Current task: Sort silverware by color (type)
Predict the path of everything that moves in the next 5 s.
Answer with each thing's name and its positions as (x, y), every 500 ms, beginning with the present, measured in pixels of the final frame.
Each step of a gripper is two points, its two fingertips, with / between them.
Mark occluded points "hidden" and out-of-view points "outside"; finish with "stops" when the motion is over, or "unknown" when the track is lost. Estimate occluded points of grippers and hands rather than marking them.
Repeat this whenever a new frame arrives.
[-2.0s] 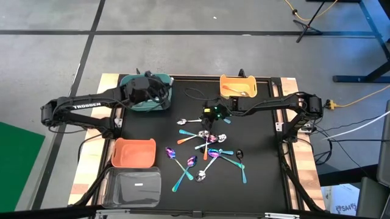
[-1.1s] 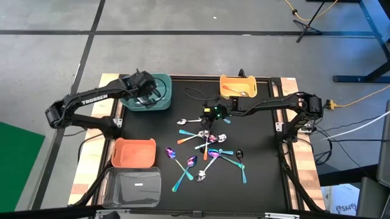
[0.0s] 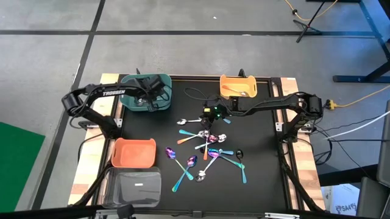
black spoon with teal handle: (218, 116) (218, 116) (218, 116) (218, 116) (218, 116) (218, 116) (218, 116) (218, 117) (216, 114) (205, 108) (197, 115)
robot's left gripper: (154, 95)/(154, 96) (154, 94)/(155, 98) (154, 94)/(155, 98) (154, 94)/(155, 98) (154, 95)/(156, 98) (154, 95)/(156, 98) (155, 95)/(156, 98) (154, 95)/(156, 98) (154, 94)/(155, 98) (154, 89)/(156, 93) (154, 86)/(156, 91)
robot's right gripper: (199, 117)/(202, 113) (199, 117)/(202, 113) (206, 113)/(209, 109) (212, 114)/(215, 111) (214, 114)/(217, 111) (214, 116)/(217, 113) (214, 116)/(215, 115) (214, 115)/(214, 115) (213, 113)/(213, 113) (202, 106)/(202, 106) (194, 114)/(194, 114)

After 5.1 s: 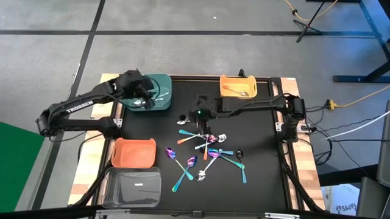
black spoon with teal handle: (195, 117) (191, 133) (184, 134) (180, 137) stops
robot's left gripper: (156, 89)/(158, 93) (168, 106)/(169, 107) (177, 114)/(178, 115) (182, 122)/(183, 123) (184, 126)/(186, 127) (185, 124)/(187, 125) (185, 128)/(187, 129) (184, 133)/(185, 135) (181, 137)/(183, 138) stops
robot's right gripper: (193, 118)/(193, 118) (190, 135)/(190, 135) (180, 137)/(180, 137) (177, 140)/(177, 140) (177, 141)/(177, 141) stops

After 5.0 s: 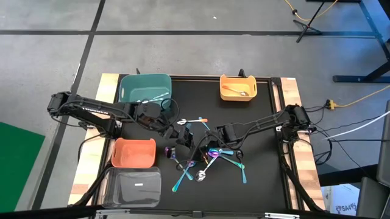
black spoon with teal handle: (180, 139) (180, 139) (180, 139) (180, 138) (173, 136) (152, 140) (136, 144) (133, 147) (133, 150) (136, 153) (137, 154)
robot's left gripper: (182, 137)/(183, 138) (183, 137)/(183, 137) (182, 137)/(182, 137) (183, 134)/(183, 134) (178, 134)/(178, 134) (154, 139)/(154, 139) (140, 143)/(140, 143) (138, 146)/(138, 146) stops
robot's right gripper: (177, 143)/(177, 143) (177, 143)/(177, 143) (178, 144)/(176, 143) (179, 144)/(176, 142) (191, 138)/(189, 134) (198, 126)/(197, 122) (196, 118)/(195, 114) stops

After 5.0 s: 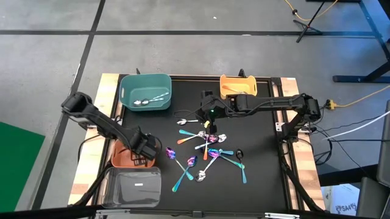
robot's left gripper: (139, 148)/(139, 148) (139, 147)/(140, 149) (140, 147)/(140, 151) (138, 148)/(139, 151) (141, 153)/(142, 157) (151, 150)/(152, 154) (154, 148)/(154, 152) (154, 147)/(154, 152) (155, 147)/(156, 151) (158, 144)/(158, 148) (161, 140)/(162, 145)
robot's right gripper: (196, 116)/(195, 111) (196, 116)/(195, 111) (196, 116)/(195, 111) (196, 116)/(195, 111) (189, 117)/(189, 113) (191, 123)/(191, 119) (192, 123)/(191, 120) (192, 123)/(192, 120) (192, 122)/(192, 122) stops

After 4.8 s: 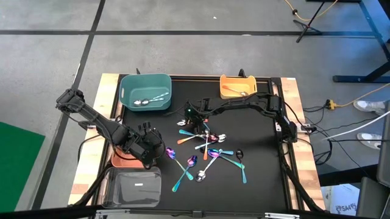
silver spoon with orange handle: (192, 122) (194, 116) (201, 106) (215, 102) (221, 101) (227, 100) (221, 119) (208, 124) (200, 129) (193, 135) (193, 137)
robot's left gripper: (160, 141)/(161, 145) (162, 141)/(162, 145) (162, 141)/(163, 145) (164, 142)/(164, 146) (165, 143)/(166, 147) (174, 134)/(175, 137) (187, 122)/(188, 125) (194, 112)/(195, 113) (194, 115)/(196, 116) (195, 119)/(196, 121) (195, 124)/(196, 125)
robot's right gripper: (192, 122)/(192, 122) (194, 116)/(194, 116) (202, 108)/(202, 108) (217, 104)/(217, 104) (231, 91)/(231, 91) (228, 100)/(228, 100) (222, 121)/(222, 121) (207, 127)/(207, 127) (197, 132)/(197, 132) (191, 136)/(191, 136) (191, 139)/(191, 139)

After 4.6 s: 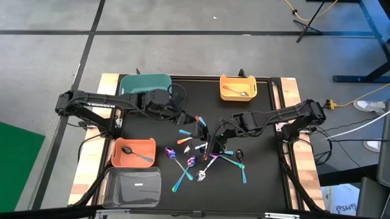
silver spoon with orange handle: (192, 136) (193, 137) (194, 139) (194, 141) (195, 140) (195, 140) (194, 138) (195, 137) (196, 132) (196, 121) (198, 115)
robot's left gripper: (195, 120)/(196, 121) (194, 125)/(196, 127) (195, 128)/(196, 129) (196, 131)/(197, 131) (197, 131)/(197, 131) (197, 131)/(197, 131) (197, 131)/(197, 131) (197, 130)/(197, 130) (198, 124)/(198, 124) (198, 112)/(198, 112) (200, 108)/(200, 108)
robot's right gripper: (191, 137)/(191, 137) (191, 139)/(191, 139) (192, 140)/(192, 140) (194, 143)/(194, 143) (194, 143)/(194, 143) (194, 143)/(194, 143) (195, 143)/(193, 143) (197, 143)/(194, 143) (206, 131)/(204, 129) (213, 112)/(214, 109) (207, 113)/(208, 110)

